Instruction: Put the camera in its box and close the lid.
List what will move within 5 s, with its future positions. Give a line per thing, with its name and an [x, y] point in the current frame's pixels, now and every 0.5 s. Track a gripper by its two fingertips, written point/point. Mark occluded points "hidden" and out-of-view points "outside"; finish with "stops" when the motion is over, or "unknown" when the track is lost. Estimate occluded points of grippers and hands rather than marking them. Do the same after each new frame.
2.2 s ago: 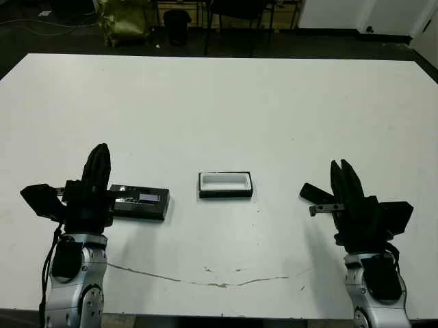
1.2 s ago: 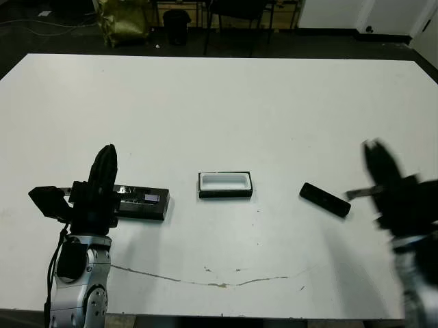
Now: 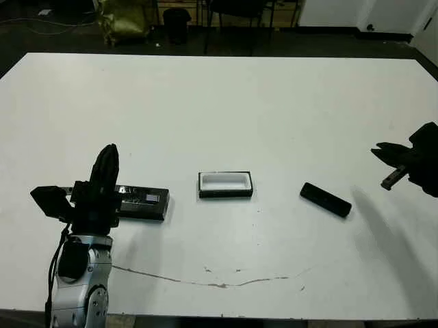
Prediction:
black bar-shaped camera: [325, 200] [325, 200] [325, 200] [325, 200] [325, 200] [325, 200] [324, 200] [321, 203] [319, 205] stops
right gripper: [372, 150]/[377, 144] [366, 164]/[371, 158] [358, 178]/[363, 172] [349, 193]/[354, 187] [348, 197]/[352, 191] [348, 199]/[352, 192] [343, 200]/[346, 195] [336, 204]/[338, 199] [331, 208]/[333, 203] [337, 201]/[341, 197] [343, 190]/[350, 186]

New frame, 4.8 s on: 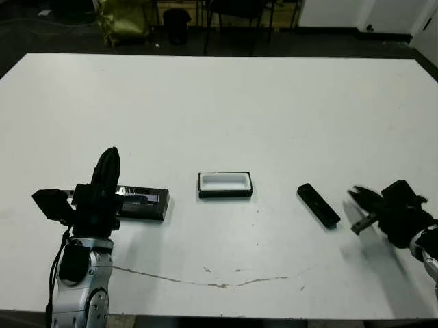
right gripper: [348, 191]/[354, 187] [337, 189]/[343, 186] [326, 188]/[333, 185] [316, 198]/[338, 180] [306, 208]/[341, 185] [296, 217]/[341, 195] [298, 218]/[343, 199] [301, 219]/[345, 203] [301, 219]/[345, 204] [301, 222]/[347, 208] [309, 214]/[346, 206]

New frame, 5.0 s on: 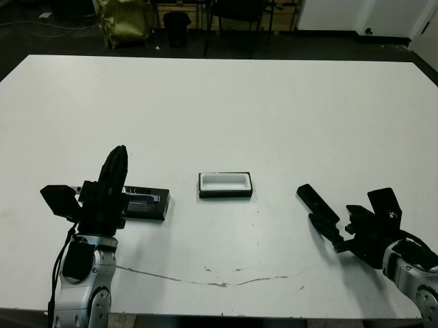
black bar-shaped camera: [318, 204] [328, 195] [327, 195] [322, 162] [316, 129] [304, 99] [255, 111] [241, 144] [236, 153] [233, 160] [229, 167]
right gripper: [309, 214]/[346, 206] [324, 203]/[339, 200] [324, 205]/[339, 199] [320, 176]/[335, 166] [316, 146]/[331, 134] [305, 120]/[320, 102] [261, 126]/[270, 106] [251, 154]/[252, 135] [248, 163]/[247, 142] [245, 169]/[244, 149] [241, 176]/[240, 156]

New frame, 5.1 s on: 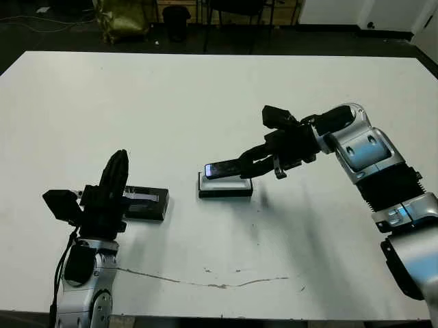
black bar-shaped camera: [229, 169] [226, 173] [226, 176] [226, 177] [225, 178] [225, 178] stops
right gripper: [240, 177]/[240, 158] [238, 181]/[237, 162] [237, 183]/[236, 164] [237, 184]/[236, 165] [237, 185]/[235, 166] [236, 185]/[235, 166] [237, 186]/[236, 167] [237, 186]/[237, 167] [235, 188]/[235, 169] [235, 189]/[233, 171] [235, 197]/[232, 168]

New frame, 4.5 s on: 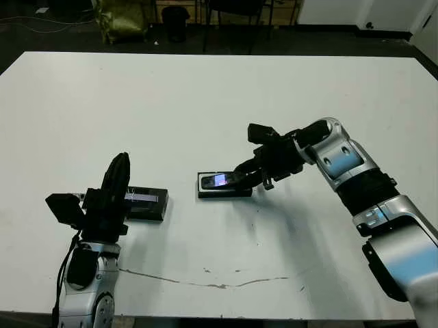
left gripper: [122, 153]/[127, 152] [122, 154]/[127, 153] [123, 154]/[127, 154] [122, 155]/[127, 154] [121, 156]/[126, 155] [109, 145]/[114, 145] [100, 126]/[106, 128] [137, 140]/[141, 146] [166, 177]/[166, 183] [157, 204]/[155, 209] [155, 222]/[152, 227]
right gripper: [235, 189]/[233, 171] [235, 197]/[232, 168] [236, 206]/[230, 166] [232, 191]/[230, 146] [242, 145]/[257, 108] [277, 147]/[293, 133] [298, 165]/[305, 161] [305, 163]/[312, 160] stops

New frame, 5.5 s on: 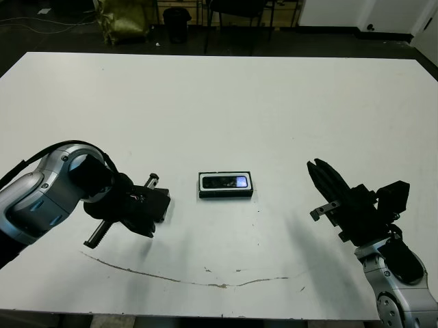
black printed box lid: [136, 202] [136, 202] [136, 202] [136, 202] [136, 202] [135, 199] [133, 192] [130, 188] stops
left gripper: [155, 232]/[152, 237] [154, 236]/[151, 241] [155, 235]/[152, 240] [152, 233]/[149, 238] [159, 225]/[156, 230] [159, 219]/[157, 223] [163, 205]/[162, 209] [166, 199]/[166, 203] [173, 190]/[173, 194] [182, 178]/[183, 182] [192, 166]/[194, 170]
right gripper: [308, 162]/[315, 159] [308, 164]/[315, 161] [308, 164]/[315, 161] [307, 166]/[315, 163] [307, 167]/[315, 164] [310, 169]/[318, 166] [311, 172]/[318, 169] [311, 173]/[318, 171] [309, 174]/[317, 172] [307, 176]/[314, 174] [305, 179]/[312, 177]

